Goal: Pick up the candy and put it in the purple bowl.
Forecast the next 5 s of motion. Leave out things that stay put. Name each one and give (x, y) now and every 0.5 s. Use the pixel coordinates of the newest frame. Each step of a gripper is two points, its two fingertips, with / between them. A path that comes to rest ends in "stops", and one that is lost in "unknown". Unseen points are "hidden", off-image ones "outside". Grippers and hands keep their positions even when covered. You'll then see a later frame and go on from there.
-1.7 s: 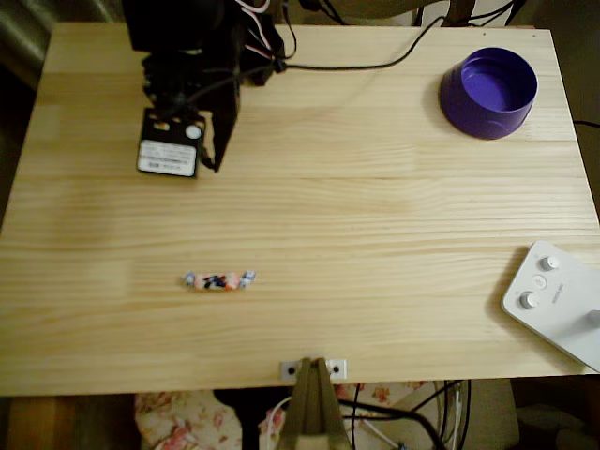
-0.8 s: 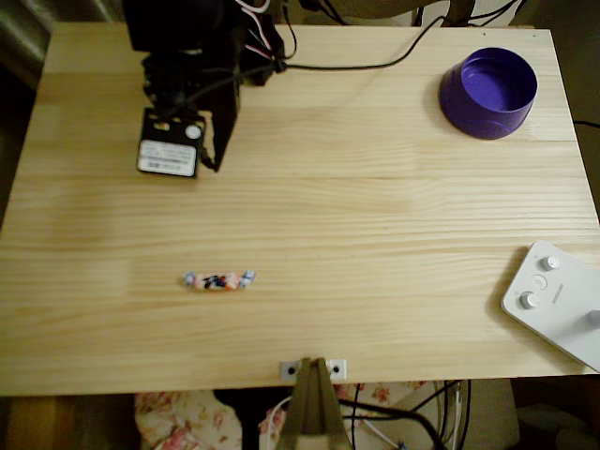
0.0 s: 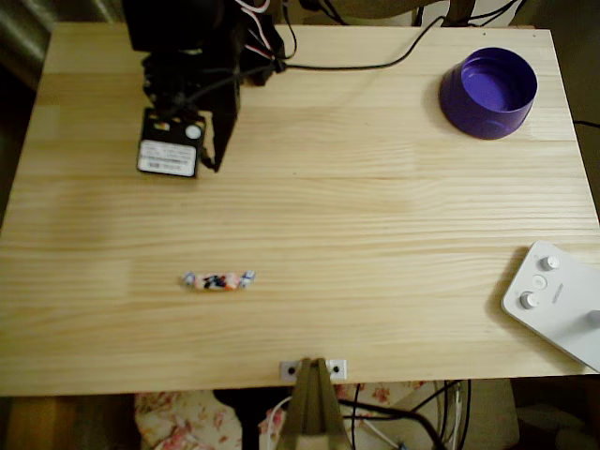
gripper: (216, 173)/(216, 173) (218, 173)/(218, 173) (218, 173)/(218, 173) (220, 173)/(220, 173) (219, 173)/(219, 173) (193, 168)/(193, 168) (148, 226)/(148, 226) (157, 268)/(157, 268) (207, 264)/(207, 264) (219, 265)/(215, 272) (218, 258)/(206, 280)

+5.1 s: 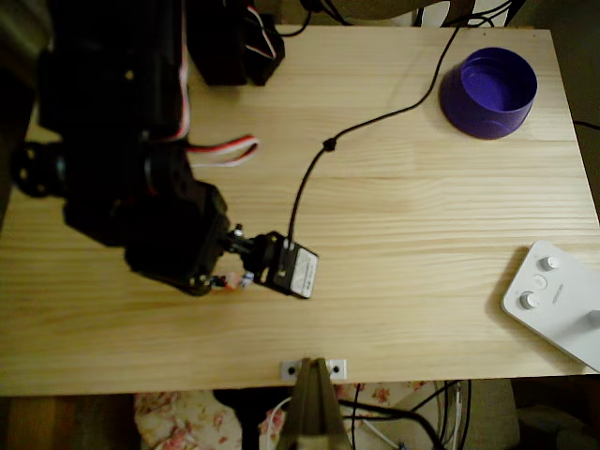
wrapped candy: (219, 280) (219, 280) (218, 279) (217, 279) (216, 253) (216, 221) (260, 163) (368, 78) (465, 22) (523, 15) (554, 16)
gripper: (218, 257)/(207, 279) (222, 269)/(211, 291) (223, 265)/(218, 277) (222, 267)/(218, 276) (220, 257)/(213, 264) (217, 236)/(207, 242) (251, 176)/(241, 183) (378, 75)/(372, 84) (467, 27)/(464, 37) (538, 7)/(536, 17) outside/(584, 6)

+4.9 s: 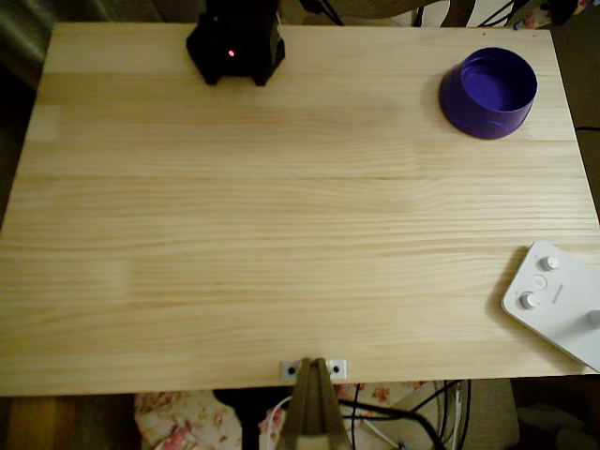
wrapped candy: (555, 12) (552, 28) (541, 49) (492, 98) stops
gripper: outside/(579, 9) (571, 18)/(571, 27) (569, 28)/(568, 38) (547, 39)/(545, 58) (535, 50)/(535, 50) (456, 95)/(456, 95) (356, 160)/(356, 160) (258, 196)/(258, 196) (217, 186)/(217, 186) (216, 175)/(216, 175) (216, 174)/(216, 174)

